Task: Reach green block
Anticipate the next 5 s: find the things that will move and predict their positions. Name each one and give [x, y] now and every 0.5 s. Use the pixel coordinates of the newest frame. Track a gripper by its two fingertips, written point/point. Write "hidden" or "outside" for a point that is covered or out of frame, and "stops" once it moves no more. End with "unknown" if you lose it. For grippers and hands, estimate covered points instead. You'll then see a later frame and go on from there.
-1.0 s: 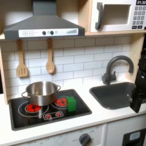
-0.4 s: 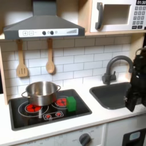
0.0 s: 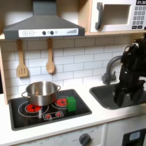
gripper: [119, 104]/[132, 101] [106, 100]/[119, 97] [93, 97]/[105, 94] [80, 94]/[93, 92] [73, 93]/[86, 91] [70, 93]/[82, 90] [67, 93]/[79, 91] [65, 95]/[77, 92] [65, 97]/[77, 94] [65, 99]/[76, 97] [64, 102]/[76, 100]

